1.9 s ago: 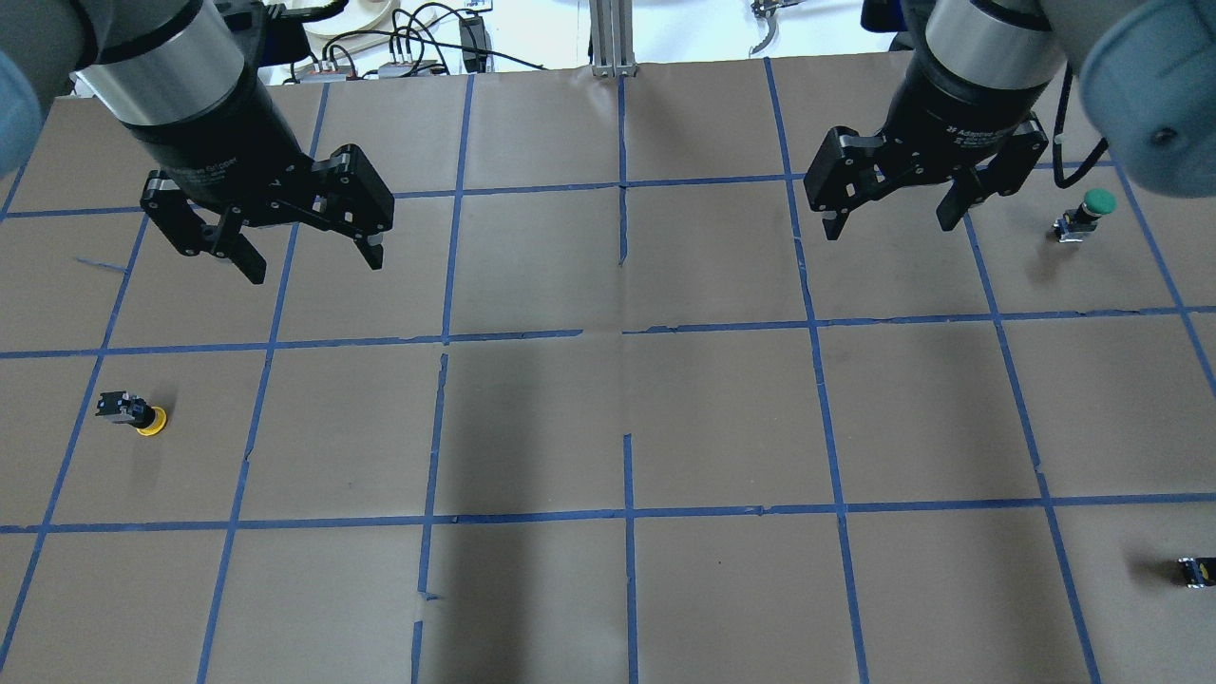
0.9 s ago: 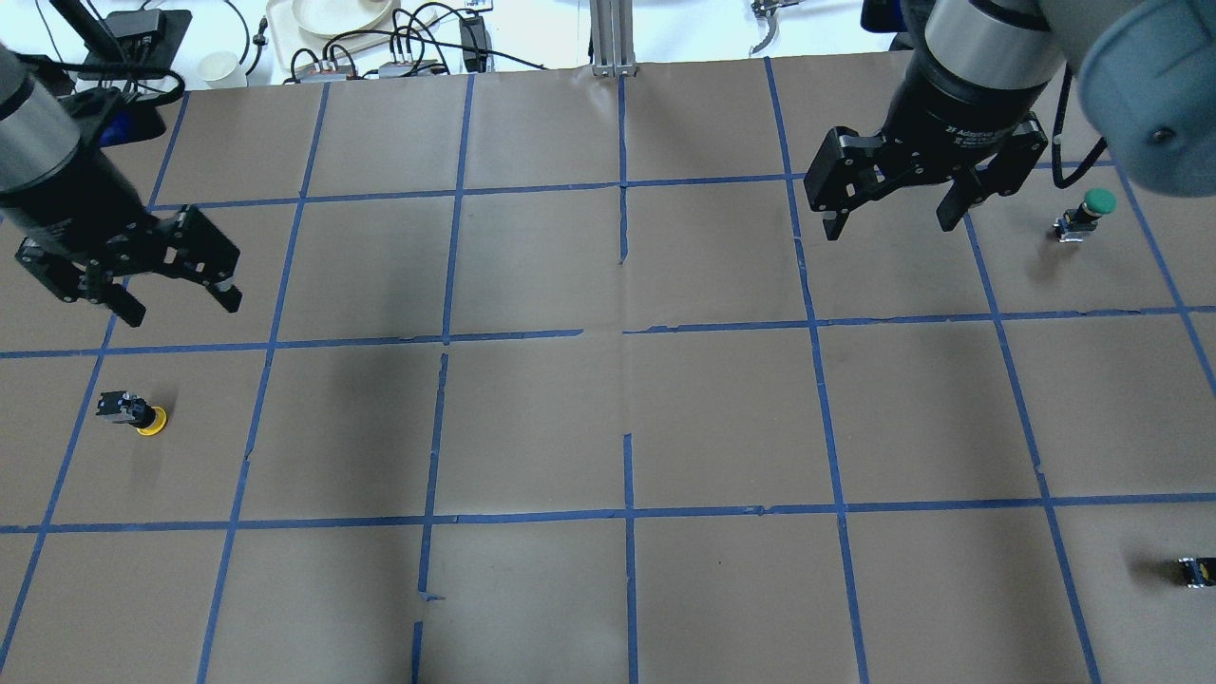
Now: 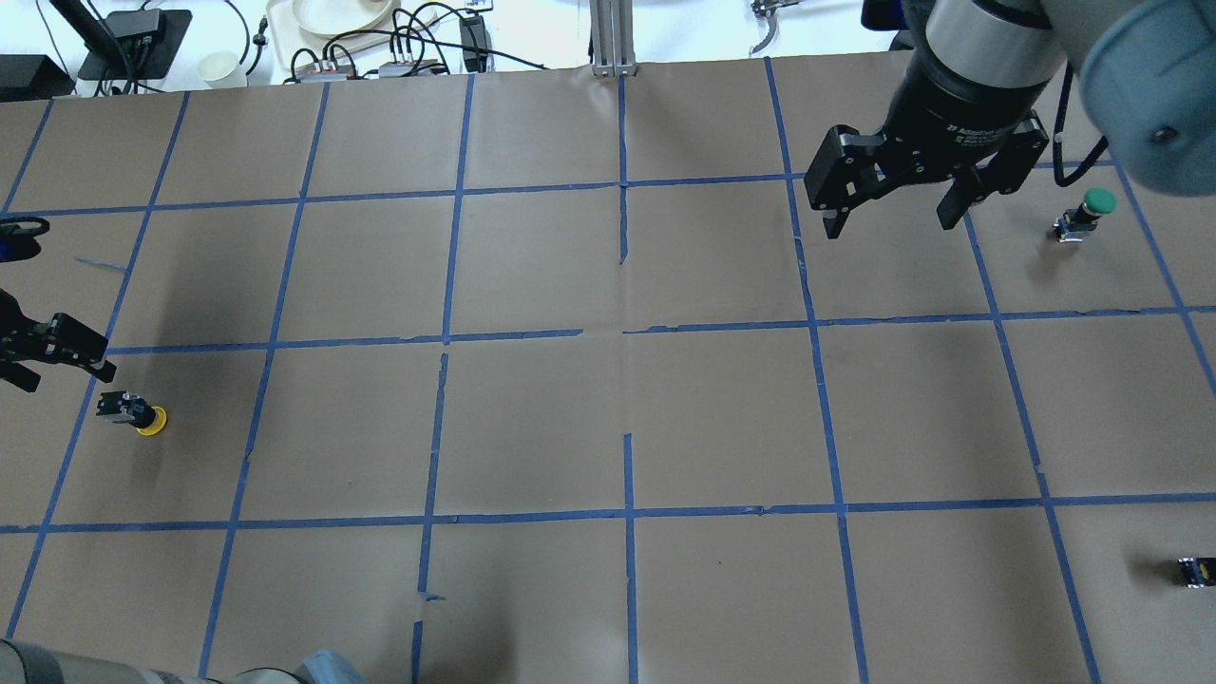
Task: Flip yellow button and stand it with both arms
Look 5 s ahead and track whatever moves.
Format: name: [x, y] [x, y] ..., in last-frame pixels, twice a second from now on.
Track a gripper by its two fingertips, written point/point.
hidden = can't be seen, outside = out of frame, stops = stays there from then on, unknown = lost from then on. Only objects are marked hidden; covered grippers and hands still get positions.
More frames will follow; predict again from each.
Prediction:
yellow push button: [131, 412] [131, 412] [137, 404] [145, 394] [152, 384] [278, 339] [405, 293] [528, 241] [617, 196] [639, 184] [656, 184]
robot's left gripper: [39, 384]/[109, 375] [76, 398]/[139, 391] [94, 403]/[148, 396] [113, 409]/[144, 406] [128, 381]/[155, 378] [223, 360]/[247, 358] [388, 320]/[405, 314] [516, 242]/[526, 229] [599, 205]/[603, 186] [624, 196]/[621, 173] [648, 187]/[644, 162]
robot's right gripper: [834, 230]/[940, 222] [838, 223]/[943, 214] [839, 221]/[945, 212] [841, 219]/[947, 211] [840, 220]/[946, 211] [842, 216]/[949, 209] [857, 205]/[964, 202] [870, 188]/[968, 216] [857, 125]/[923, 205] [827, 37]/[860, 165] [795, 55]/[818, 201]

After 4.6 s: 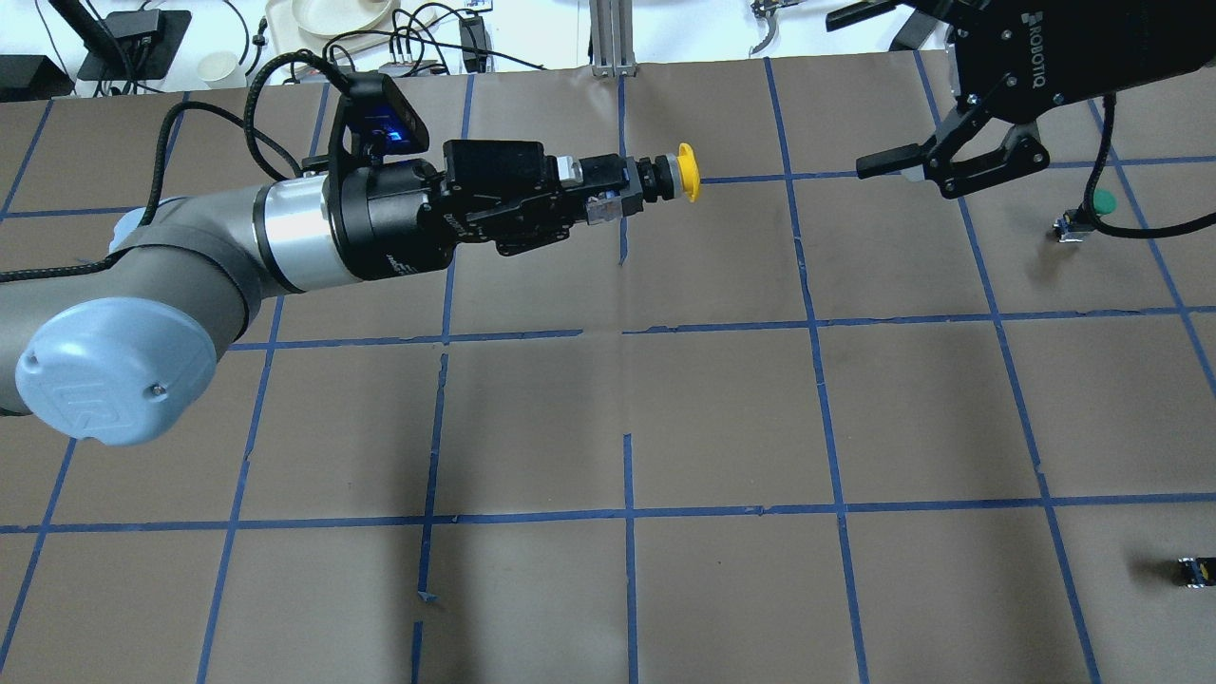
yellow push button: [642, 182] [659, 184] [675, 185] [690, 185] [691, 181] [691, 176] [693, 173] [743, 216] [840, 302] [916, 347] [1000, 356]
robot's left gripper: [628, 195]/[625, 171] [652, 187]/[648, 163] [665, 192]/[661, 168] [675, 197]/[672, 175] [676, 189]/[672, 167] [677, 186]/[673, 163] [663, 199]/[652, 149] [622, 230]/[630, 165] [528, 265]/[572, 210] [392, 263]/[464, 228] [285, 250]/[373, 229]
robot's right gripper: [822, 33]/[852, 166] [793, 59]/[815, 204] [756, 87]/[782, 228] [715, 106]/[748, 239] [704, 121]/[733, 232] [700, 142]/[716, 206] [702, 145]/[718, 205] [749, 181]/[772, 231] [830, 267]/[866, 292] [905, 330]/[940, 323] [996, 354]/[1017, 328]

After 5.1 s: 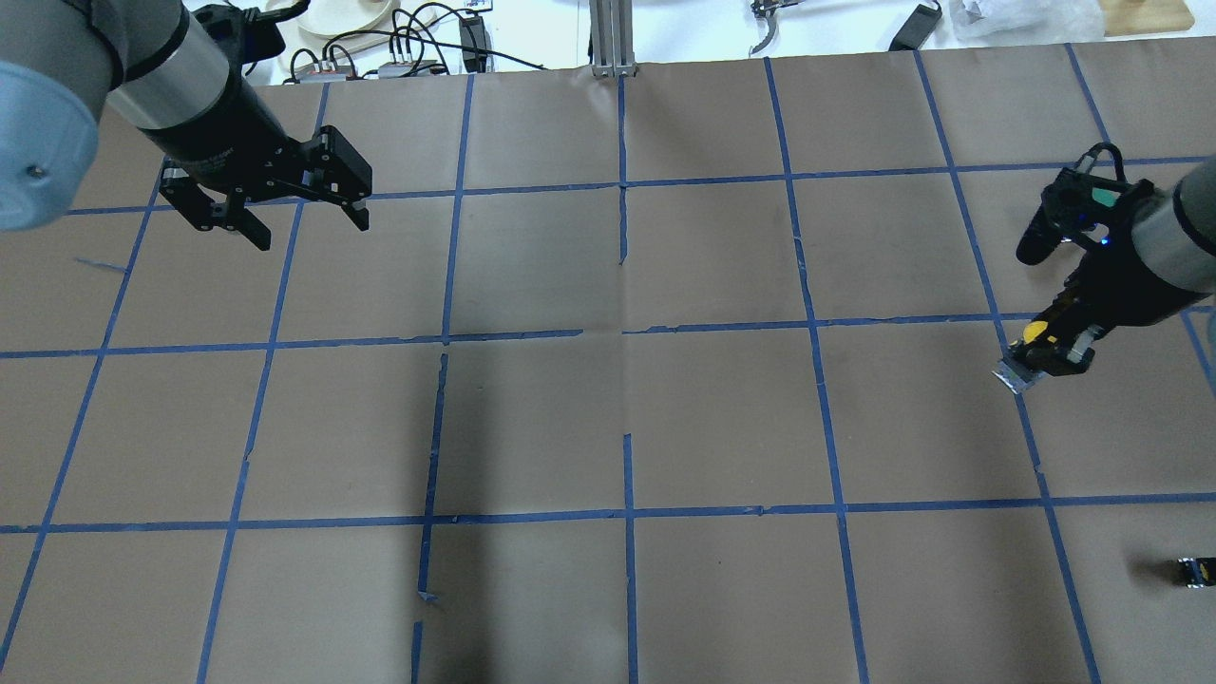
yellow push button: [1024, 357] [1081, 366] [1137, 374] [1156, 383] stops
robot's left gripper: [274, 241]/[363, 222] [297, 222]/[391, 214] [272, 219]/[367, 213] [268, 220]/[362, 213] [267, 218]/[362, 211] [271, 217]/[366, 211] [270, 217]/[365, 210] stops
robot's right gripper: [1024, 359]/[1039, 329] [1115, 369]/[1114, 334] [1159, 387]/[1148, 354] [1169, 398]/[1155, 365] [1205, 392]/[1180, 318] outside [1169, 240]/[1158, 165] [1015, 238]/[1044, 170] [944, 249]/[1007, 193] [870, 243]/[968, 216] [830, 197]/[934, 190]

